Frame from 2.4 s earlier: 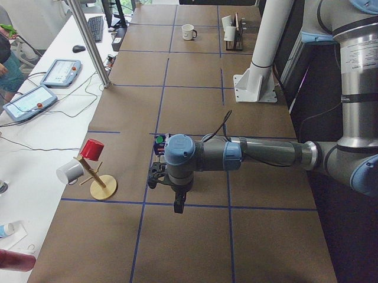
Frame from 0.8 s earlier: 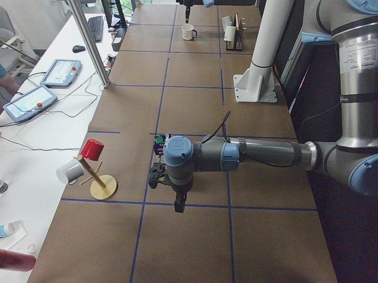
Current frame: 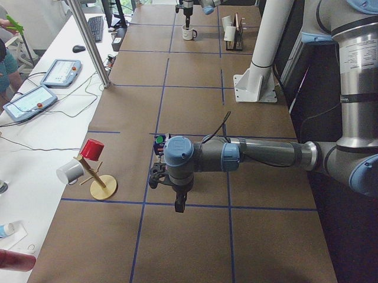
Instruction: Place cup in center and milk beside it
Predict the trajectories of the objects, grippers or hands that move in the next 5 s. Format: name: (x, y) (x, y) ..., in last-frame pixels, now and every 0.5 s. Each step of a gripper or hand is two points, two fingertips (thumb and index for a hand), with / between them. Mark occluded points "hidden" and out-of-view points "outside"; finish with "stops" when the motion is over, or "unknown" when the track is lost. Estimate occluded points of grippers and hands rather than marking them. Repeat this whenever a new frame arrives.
white mug with black handle: (189, 32) (184, 35) (180, 37) (176, 42) (173, 56) (171, 69) (173, 73) (174, 76) stops
hand on the right: (11, 22)/(13, 27) outside outside outside outside (20, 19)/(18, 25) (21, 16)/(21, 21) (22, 12)/(24, 16) (21, 19)/(23, 23) (19, 29)/(21, 33) (17, 36)/(20, 40)
robot's right gripper: (188, 33)/(188, 28) (188, 33)/(188, 32) (186, 33)/(186, 33) (175, 40)/(175, 40) (170, 55)/(170, 55) (170, 68)/(170, 68) (173, 73)/(173, 73) (175, 76)/(174, 74) (168, 68)/(169, 61) (160, 43)/(161, 37) (166, 22)/(164, 17)

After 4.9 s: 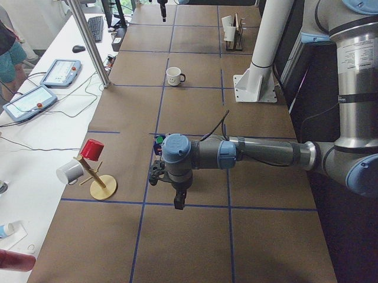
blue and white milk carton: (164, 150) (164, 150) (164, 150) (164, 150) (164, 150) (164, 150) (162, 147) (159, 138) (155, 129) (160, 113) (165, 97)
hand on the left: outside outside outside (13, 48)/(15, 54) (12, 49)/(13, 55) (11, 50)/(11, 55) (11, 47)/(10, 53) (10, 41)/(10, 46) (10, 34)/(9, 40) (8, 41)/(7, 46) (5, 49)/(4, 53)
hand on the right: (17, 37)/(20, 41) (18, 32)/(20, 36) (18, 27)/(20, 31) (19, 22)/(21, 26) (19, 21)/(22, 27) (20, 21)/(23, 27) (19, 22)/(22, 29) (16, 25)/(19, 31) (14, 29)/(16, 33) (18, 30)/(21, 34) (23, 30)/(26, 35)
robot's left gripper: (182, 207)/(187, 185) (179, 202)/(185, 182) (164, 189)/(172, 170) (158, 167)/(166, 148) (162, 145)/(166, 128) (161, 147)/(164, 131) (161, 152)/(164, 137) (162, 148)/(164, 139) (155, 129)/(157, 122) (161, 96)/(161, 90) (167, 80)/(167, 75)
robot's right gripper: (164, 26)/(162, 21) (177, 12)/(175, 7) (193, 8)/(193, 3) stops

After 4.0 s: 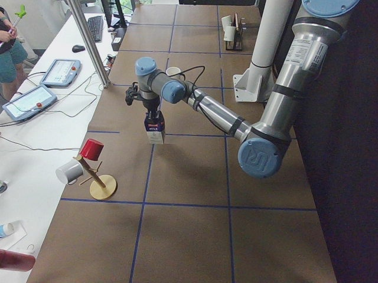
blue and white milk carton: (155, 128) (160, 112) (165, 95) (170, 82) stops
hand on the left: (10, 34)/(9, 39) (8, 42)/(7, 47) (5, 50)/(4, 54) (3, 56)/(2, 60) outside outside outside outside outside outside outside
hand on the right: (14, 29)/(16, 33) (18, 30)/(21, 34) (23, 31)/(26, 35) (26, 32)/(29, 37) (20, 38)/(23, 42) (15, 42)/(17, 46) (12, 44)/(12, 49) (12, 43)/(13, 48) (15, 38)/(17, 43) (13, 37)/(14, 42) (11, 35)/(10, 40)
robot's left gripper: (155, 126)/(156, 119) (162, 93)/(162, 88) (167, 79)/(167, 75) (169, 79)/(170, 74) (171, 78)/(172, 73) (171, 77)/(172, 67) (167, 78)/(170, 68) (156, 113)/(163, 101) (163, 164)/(172, 147) (182, 201)/(186, 181) (186, 211)/(190, 190)

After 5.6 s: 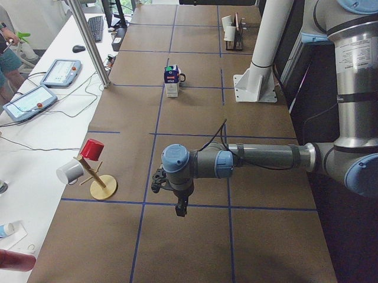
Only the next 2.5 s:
hand on the right: (16, 38)/(18, 42) (15, 39)/(17, 44) (15, 40)/(17, 45) (14, 38)/(15, 44) (12, 39)/(11, 44) (8, 42)/(6, 48)

